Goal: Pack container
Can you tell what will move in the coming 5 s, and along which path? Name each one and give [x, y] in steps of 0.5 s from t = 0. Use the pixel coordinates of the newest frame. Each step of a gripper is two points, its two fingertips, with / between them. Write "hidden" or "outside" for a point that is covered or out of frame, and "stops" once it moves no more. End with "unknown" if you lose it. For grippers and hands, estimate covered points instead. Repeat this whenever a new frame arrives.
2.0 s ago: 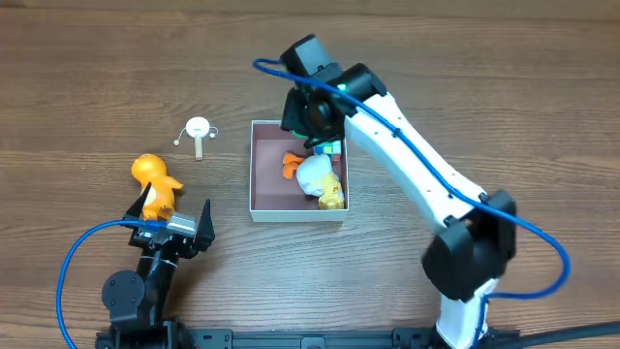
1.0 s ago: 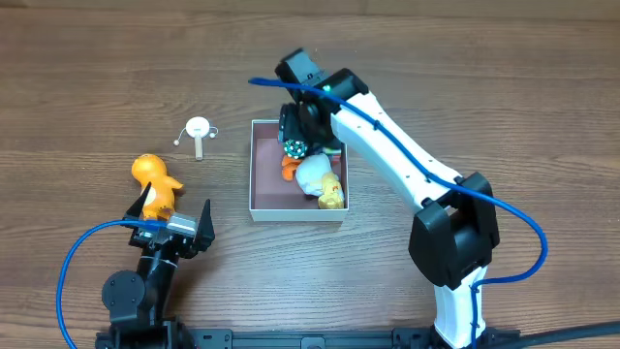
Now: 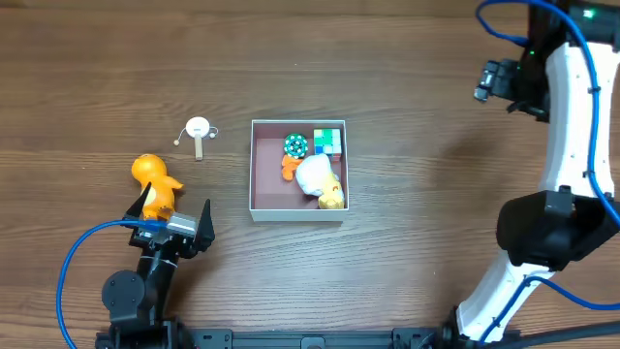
orange animal toy: [156, 187] [156, 187] [156, 187] [156, 187] [156, 187] [156, 187] [157, 187] [159, 187] [156, 167] [237, 131] [273, 152]
robot's left gripper: [152, 185]/[206, 201] [152, 185]/[206, 201] [142, 178]/[201, 192] [128, 171]/[193, 185] [118, 116]/[175, 113] [120, 181]/[167, 159] [127, 206]/[174, 186] [141, 213]/[183, 198] [150, 199]/[173, 191] [224, 132]/[250, 130] [266, 164]/[293, 160]
robot's right gripper: [485, 102]/[536, 117] [510, 102]/[555, 127] stops

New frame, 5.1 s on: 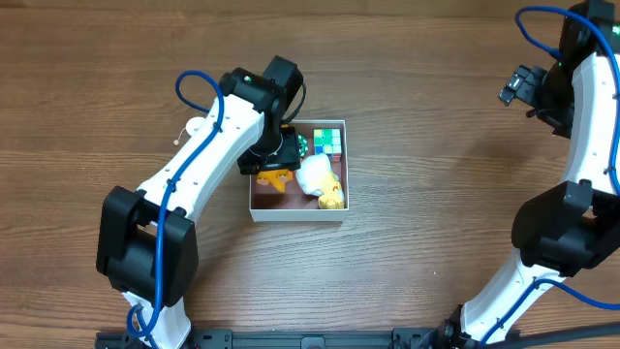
orange animal toy: [275, 159] [273, 174] stops
robot's left gripper: [262, 171]/[292, 167] [260, 170]/[296, 165] [180, 104]/[231, 90] [168, 133]/[214, 119] [181, 141]/[225, 133] [184, 144]/[227, 134] [182, 144]/[224, 135] [183, 143]/[225, 133] [183, 143]/[225, 133] [183, 146]/[224, 136] [188, 148]/[220, 140]

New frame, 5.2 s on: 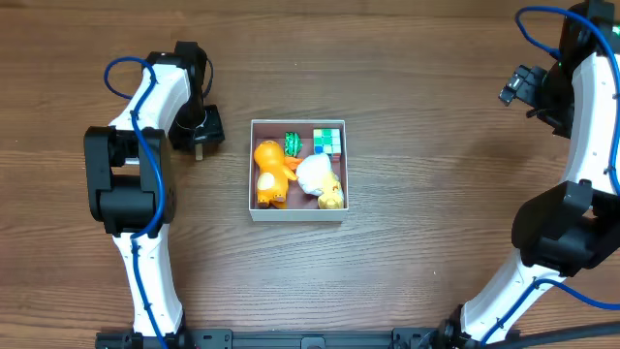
small white rattle drum: [198, 134] [199, 134] [197, 126] [196, 117] [263, 102] [311, 139] [301, 150] stops
robot's left gripper: [192, 150]/[216, 144] [199, 146]/[212, 143] [202, 145]/[209, 143] [195, 127]/[200, 126] [276, 116]/[282, 117] [310, 153]/[318, 154] [289, 127]/[334, 130] [212, 73]/[282, 77] [161, 215]/[228, 204] [181, 192]/[246, 201] [180, 177]/[234, 195]

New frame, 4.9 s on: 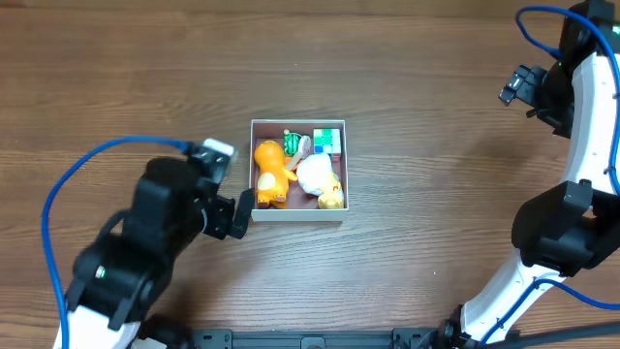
robot's left gripper: [200, 169]/[254, 190] [163, 195]/[217, 208] [155, 190]/[208, 199] [150, 191]/[204, 198] stops
robot's right gripper: [508, 105]/[554, 130] [508, 105]/[554, 130] [508, 105]/[554, 130] [508, 105]/[554, 130] [508, 105]/[554, 130] [508, 105]/[554, 130] [508, 105]/[554, 130] [547, 48]/[593, 80] [495, 144]/[550, 152] [459, 178]/[509, 178] [437, 187]/[481, 189]

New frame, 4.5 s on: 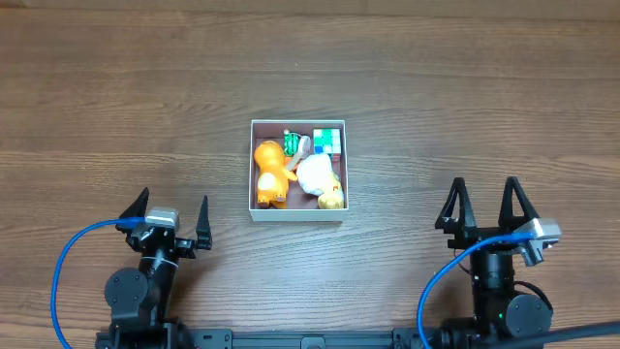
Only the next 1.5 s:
robot's right gripper: [458, 179]/[508, 178] [436, 188]/[480, 191] stops

